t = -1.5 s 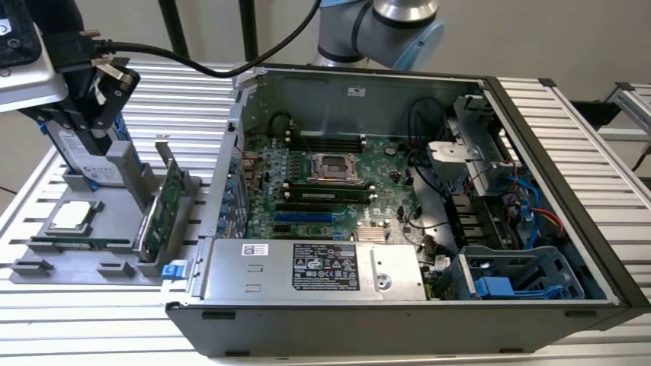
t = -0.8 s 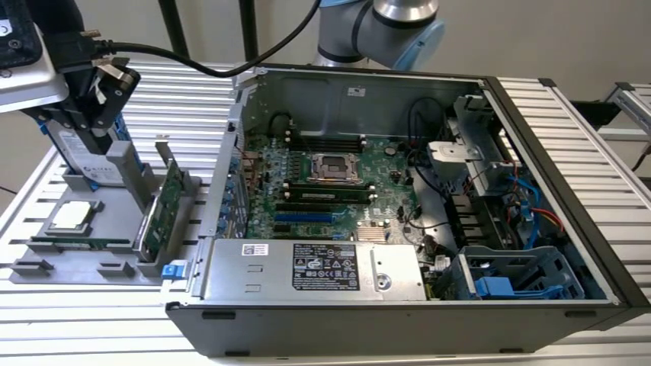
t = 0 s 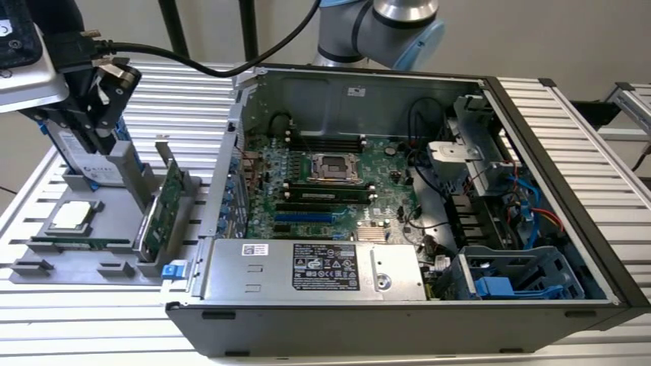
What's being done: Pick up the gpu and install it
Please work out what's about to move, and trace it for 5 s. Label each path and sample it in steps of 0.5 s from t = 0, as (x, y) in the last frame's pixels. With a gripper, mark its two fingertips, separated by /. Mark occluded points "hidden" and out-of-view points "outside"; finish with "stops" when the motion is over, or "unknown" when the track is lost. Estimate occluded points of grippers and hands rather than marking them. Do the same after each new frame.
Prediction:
black two-finger gripper: (92, 155)/(109, 154) (89, 154)/(112, 154) (86, 153)/(116, 154) (84, 152)/(119, 154) (85, 155)/(122, 157) (86, 158)/(123, 160) (88, 158)/(124, 160) (90, 159)/(125, 160) (92, 159)/(128, 160) stops

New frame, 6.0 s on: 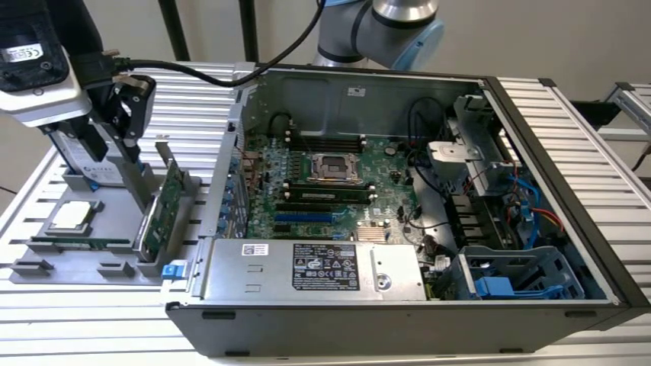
black two-finger gripper: (99, 161)/(134, 163) (101, 162)/(136, 164) (103, 164)/(138, 165) (104, 165)/(140, 166) (106, 166)/(141, 167) (108, 168)/(142, 169) stops

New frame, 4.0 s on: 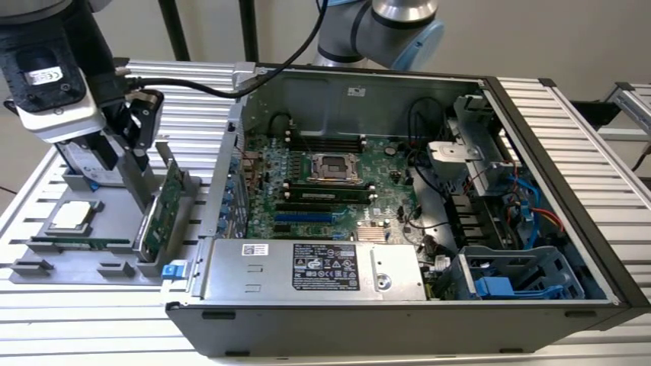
black two-finger gripper: (110, 170)/(144, 171) (111, 171)/(145, 172) (111, 171)/(146, 172) (112, 172)/(147, 173) (113, 173)/(148, 174) (114, 174)/(148, 175) (115, 175)/(149, 176) (116, 177)/(150, 178) stops

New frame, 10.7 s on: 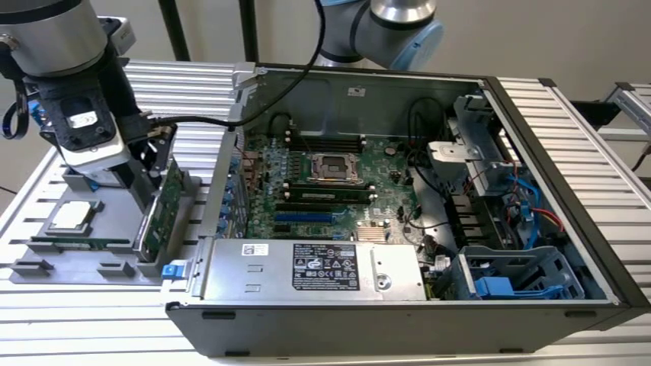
black two-finger gripper: (128, 188)/(159, 188) (129, 189)/(159, 189) (129, 191)/(160, 191) (130, 192)/(160, 192) (130, 193)/(161, 193) (131, 194)/(162, 194) (132, 195)/(162, 195) (132, 196)/(162, 195) stops

